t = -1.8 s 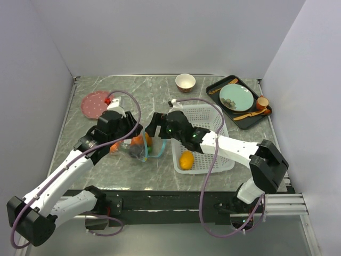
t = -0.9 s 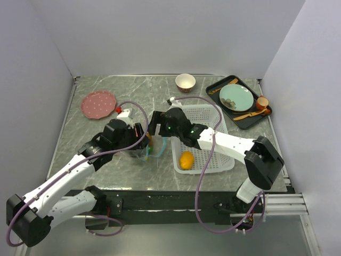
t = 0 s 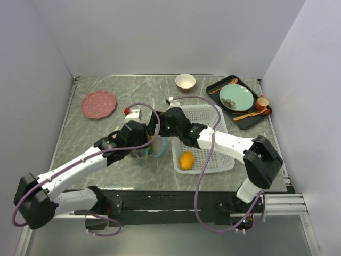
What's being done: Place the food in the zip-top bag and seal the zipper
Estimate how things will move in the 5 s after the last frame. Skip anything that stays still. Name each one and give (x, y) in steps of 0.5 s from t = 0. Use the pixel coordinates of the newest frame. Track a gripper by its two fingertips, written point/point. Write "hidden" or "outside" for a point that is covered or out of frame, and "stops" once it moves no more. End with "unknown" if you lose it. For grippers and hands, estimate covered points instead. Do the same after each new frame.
robot's left gripper: (140, 139)/(148, 139) (141, 136)/(145, 136) (142, 135)/(143, 135) stops
robot's right gripper: (146, 129)/(161, 129) (146, 129)/(162, 129) (150, 128)/(165, 129) (180, 129)/(196, 133) (182, 147)/(196, 150) (182, 152)/(197, 155) (184, 154)/(193, 155) (187, 150)/(194, 151) (183, 148)/(198, 150) (183, 155)/(198, 156) (184, 158)/(195, 158)

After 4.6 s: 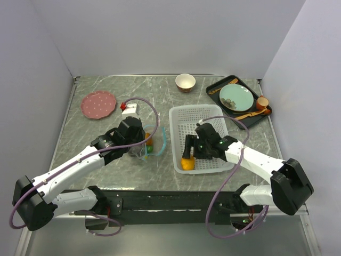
yellow-orange fruit: (188, 162) (188, 162) (189, 143) (190, 142) (190, 142) (190, 142) (190, 142) (189, 141) (189, 138) (182, 136) (169, 140)
robot's right gripper: (183, 157)/(198, 157) (184, 157)/(194, 157) (185, 139)/(196, 140) (182, 139)/(199, 140) (183, 138)/(199, 140) (183, 140)/(197, 142) (184, 141)/(197, 143) (185, 141)/(196, 143) (185, 137)/(197, 139) (181, 136)/(191, 138) (167, 141)/(176, 143)

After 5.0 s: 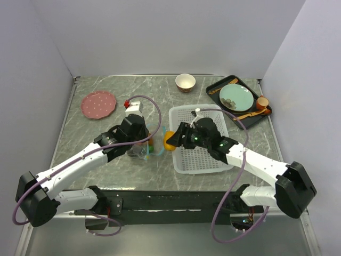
yellow-orange fruit: (170, 140) (156, 134) (151, 138) (145, 140) (141, 144) (138, 148) (138, 153) (139, 154) stops
robot's left gripper: (147, 131)/(148, 131) (146, 130)/(147, 130) (144, 126)/(144, 126) (131, 124)/(139, 122) (126, 127)/(138, 124) (124, 130)/(137, 126) (128, 142)/(139, 136) (130, 154)/(139, 145) (127, 163)/(138, 155) (126, 168)/(136, 159) (130, 175)/(140, 166)
robot's right gripper: (167, 141)/(176, 143) (154, 134)/(163, 135) (146, 138)/(156, 138) (140, 140)/(150, 141) (137, 140)/(151, 141) (145, 138)/(160, 138) (158, 135)/(174, 136) (169, 132)/(184, 134) (169, 132)/(182, 134) (173, 126)/(184, 128) (176, 127)/(188, 128)

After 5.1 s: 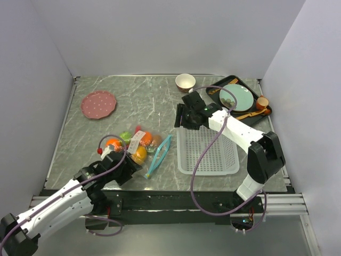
yellow-orange fruit: (140, 155) (140, 155) (140, 155) (140, 154) (139, 148) (137, 138) stops
clear zip-top bag with blue zipper: (140, 149) (140, 149) (139, 149) (139, 148) (139, 144) (138, 137) stops
robot's left gripper: (131, 176)/(141, 167) (137, 174)/(145, 166) (140, 173)/(145, 166) (142, 169)/(144, 167) (141, 159)/(141, 159) (138, 141)/(138, 141) stops
robot's right gripper: (176, 126)/(188, 128) (175, 126)/(187, 128) (175, 126)/(187, 128) (175, 126)/(187, 128) (168, 124)/(180, 126) (161, 127)/(173, 129) (147, 148)/(156, 150) (142, 147)/(149, 149) (140, 149)/(146, 150) stops

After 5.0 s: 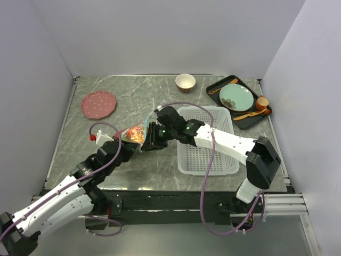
robot's left gripper: (138, 144)/(138, 144) (138, 144)/(138, 144) (137, 147)/(139, 144) (139, 151)/(141, 147) stops

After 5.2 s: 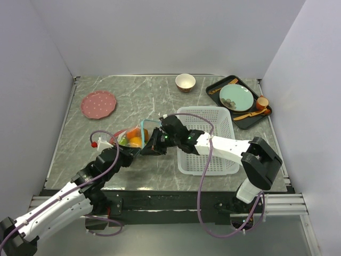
robot's left gripper: (140, 148)/(140, 148) (139, 148)/(139, 148) (140, 148)/(140, 148) (140, 149)/(140, 149) (142, 153)/(143, 151) (141, 157)/(143, 151) (143, 153)/(143, 153) stops
robot's right gripper: (141, 152)/(142, 153) (142, 150)/(142, 151) (143, 148)/(143, 148) (143, 146)/(144, 146) (145, 149)/(145, 149) (146, 150)/(147, 150) (147, 153)/(147, 153) (146, 154)/(150, 156) (145, 152)/(148, 154) (145, 152)/(146, 153) (145, 152)/(145, 152)

